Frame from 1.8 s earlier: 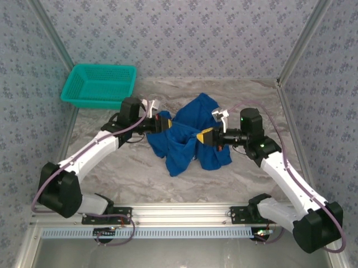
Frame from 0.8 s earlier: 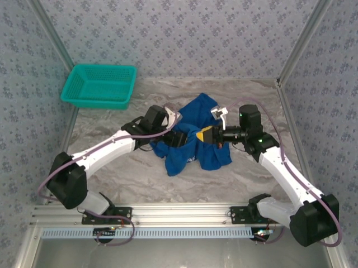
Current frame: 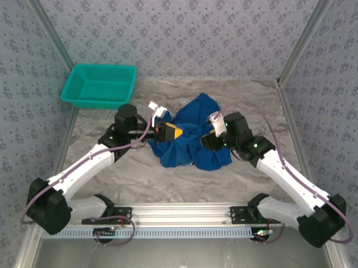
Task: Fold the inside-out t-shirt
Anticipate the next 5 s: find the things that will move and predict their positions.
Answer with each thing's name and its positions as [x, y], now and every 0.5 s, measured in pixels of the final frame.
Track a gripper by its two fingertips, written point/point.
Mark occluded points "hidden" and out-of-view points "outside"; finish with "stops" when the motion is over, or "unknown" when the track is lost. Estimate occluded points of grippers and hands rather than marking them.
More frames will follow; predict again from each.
left gripper: [182, 132]/[182, 131] [182, 139]/[181, 137] [174, 136]/[172, 133] [166, 132]/[164, 129] [179, 140]/[172, 132] [186, 137]/[185, 135] [185, 134]/[184, 132] [181, 123]/[181, 122] [182, 122]/[181, 121] [180, 121]/[179, 120] [174, 124]/[172, 121]
right gripper: [201, 142]/[209, 133] [193, 141]/[201, 132] [190, 137]/[194, 132] [187, 134]/[188, 131] [186, 134]/[187, 132] [188, 136]/[189, 134] [191, 136]/[193, 133] [194, 138]/[203, 128] [185, 139]/[193, 129] [189, 129]/[193, 124] [192, 123]/[193, 121]

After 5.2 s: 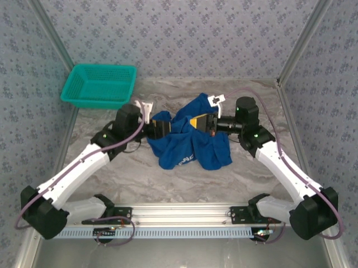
left gripper: [171, 128]/[168, 124] [182, 134]/[174, 126] [185, 132]/[181, 128] [174, 123]/[173, 121] [177, 125]/[176, 124] [171, 127]/[171, 126] [170, 131]/[170, 129] [170, 134]/[169, 132] [168, 135]/[167, 133] [172, 131]/[171, 130] [166, 132]/[166, 131]
right gripper: [190, 122]/[190, 121] [188, 124]/[188, 122] [187, 126]/[188, 124] [189, 129]/[190, 126] [197, 128]/[199, 125] [197, 133]/[199, 130] [193, 133]/[194, 131] [188, 133]/[189, 131] [185, 135]/[185, 133] [185, 136]/[186, 135] [182, 131]/[183, 130]

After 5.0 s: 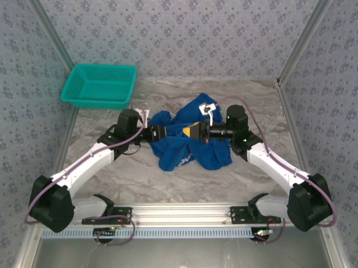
left gripper: [166, 132]/[166, 131] [175, 141]/[172, 136] [184, 150]/[179, 141] [189, 155]/[185, 145] [190, 154]/[187, 148] [186, 148]/[183, 144] [183, 143]/[181, 141] [180, 140]/[179, 139] [180, 145]/[179, 143] [182, 144]/[182, 143] [180, 149]/[179, 147]
right gripper: [182, 131]/[183, 130] [184, 132]/[184, 130] [185, 133]/[186, 131] [188, 134]/[189, 133] [194, 138]/[195, 137] [198, 143]/[199, 141] [198, 144]/[200, 142] [200, 145]/[201, 142] [204, 140]/[206, 137] [188, 146]/[198, 137] [184, 149]/[193, 140]

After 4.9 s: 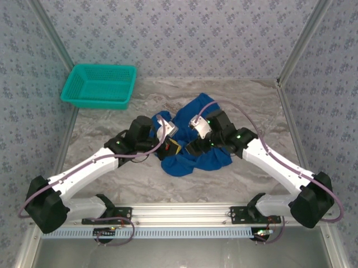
left gripper: [181, 149]/[180, 147] [177, 150]/[176, 149] [175, 145]/[174, 143] [174, 140]/[173, 138] [175, 139]/[174, 137] [177, 139]/[176, 137] [178, 140]/[178, 138] [180, 143]/[179, 141] [181, 146]/[179, 143] [180, 145]/[178, 141] [179, 144]/[176, 140]
right gripper: [186, 149]/[195, 140] [178, 150]/[182, 138] [178, 139]/[181, 132] [179, 129]/[181, 126] [184, 127]/[186, 124] [190, 126]/[192, 124] [192, 130]/[194, 127] [188, 138]/[190, 135] [185, 144]/[186, 140] [186, 142]/[187, 138] [187, 139]/[188, 136]

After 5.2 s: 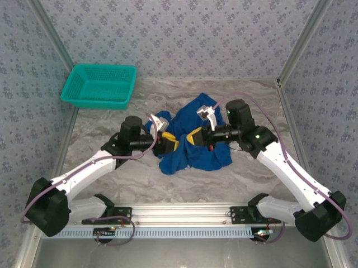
left gripper: [178, 143]/[176, 139] [181, 150]/[176, 138] [172, 142]/[170, 139] [168, 142]/[167, 139] [165, 143]/[164, 140] [165, 150]/[161, 145] [172, 153]/[162, 143] [181, 152]/[175, 144] [168, 145]/[167, 142] [163, 137]/[162, 135] [158, 135]/[156, 133]
right gripper: [187, 138]/[188, 136] [181, 139]/[182, 137] [200, 133]/[201, 131] [190, 133]/[190, 131] [182, 132]/[182, 131] [185, 133]/[185, 131] [190, 135]/[190, 134] [189, 134]/[189, 133] [191, 134]/[192, 132] [194, 132]/[195, 130] [196, 130]/[199, 127]

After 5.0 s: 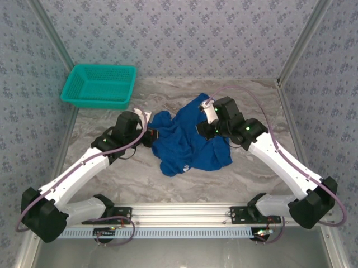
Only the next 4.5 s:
left gripper: [158, 135]/[156, 133] [161, 138]/[157, 135] [159, 138]/[156, 134] [157, 136]/[155, 133] [157, 132]/[155, 129] [152, 126]/[151, 124] [161, 103]/[160, 101] [171, 96]/[171, 94] [172, 115]/[171, 109] [173, 144]/[171, 138]
right gripper: [196, 130]/[199, 127] [178, 141]/[186, 135] [172, 143]/[180, 138] [178, 140]/[182, 136] [175, 153]/[180, 148] [188, 133]/[190, 130] [196, 123]/[197, 120] [201, 122]/[202, 119] [204, 121]/[205, 119] [205, 117]/[206, 115]

